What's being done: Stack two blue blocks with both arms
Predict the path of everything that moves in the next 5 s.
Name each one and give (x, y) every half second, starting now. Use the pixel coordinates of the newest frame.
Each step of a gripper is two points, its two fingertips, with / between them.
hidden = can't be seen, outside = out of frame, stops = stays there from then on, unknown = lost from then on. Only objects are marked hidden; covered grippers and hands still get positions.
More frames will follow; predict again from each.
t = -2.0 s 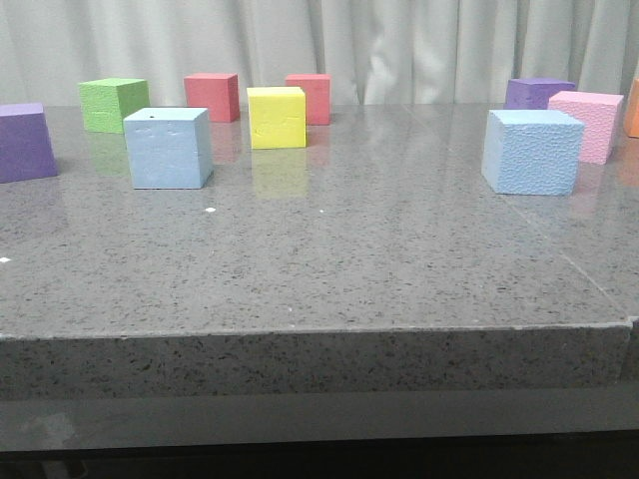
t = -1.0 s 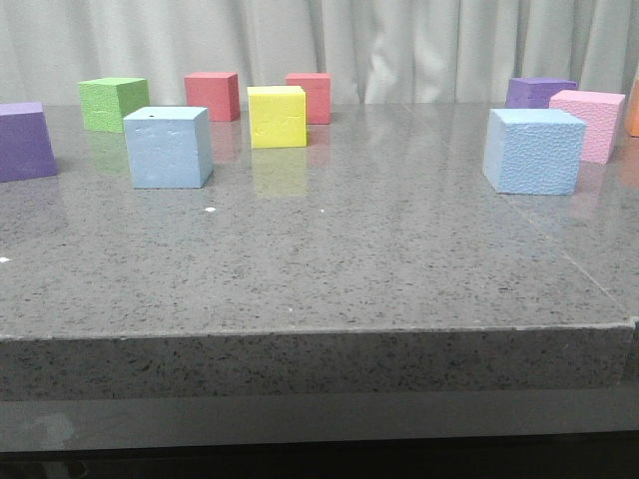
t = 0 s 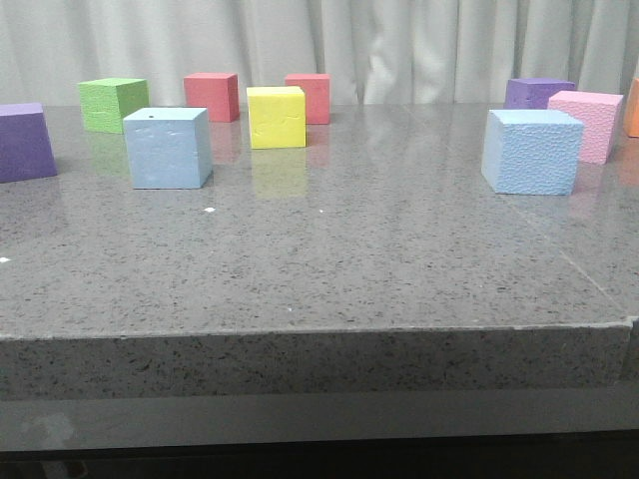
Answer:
textured light blue block: (533, 152) (533, 152) (533, 152) (533, 152) (533, 152) (533, 152) (535, 150) (482, 122) (401, 135) (371, 163) (371, 163)
robot's right gripper: outside outside outside outside outside (501, 47)/(577, 59) (476, 112)/(544, 122) (458, 86)/(516, 95) (321, 125)/(382, 128) (311, 136)/(381, 140) outside

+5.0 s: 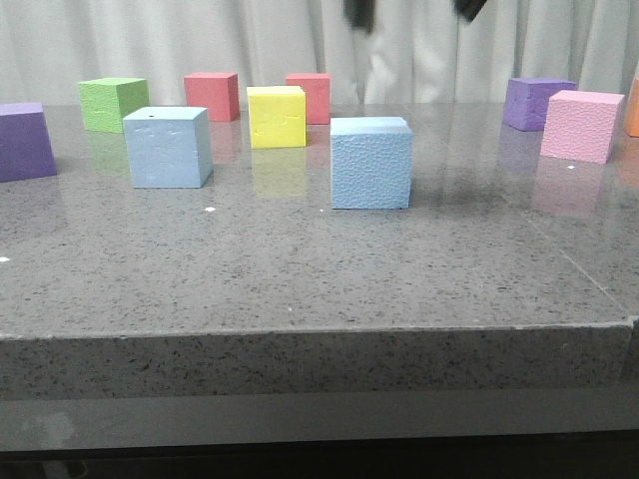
smooth light blue block: (169, 147) (169, 147) (169, 147) (169, 147) (169, 147) (169, 147) (169, 147) (167, 147) (179, 130) (212, 85) (260, 60)
robot's left gripper: outside outside outside outside outside outside (132, 3)/outside (162, 65)/(221, 64) (167, 95)/(224, 95) (169, 88)/(217, 90) outside

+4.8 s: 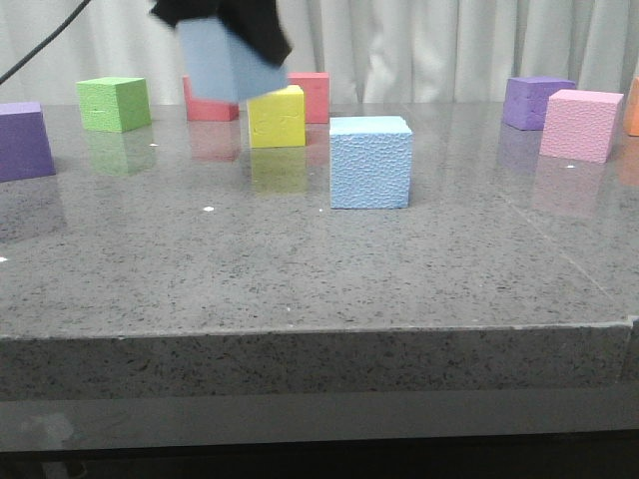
smooth light blue block: (233, 56) (307, 66) (369, 75) (379, 79) (380, 86) stops
robot's left gripper: outside outside (393, 3)/(399, 24) (405, 1)/(409, 24) (394, 2)/(401, 30) outside outside outside outside outside outside

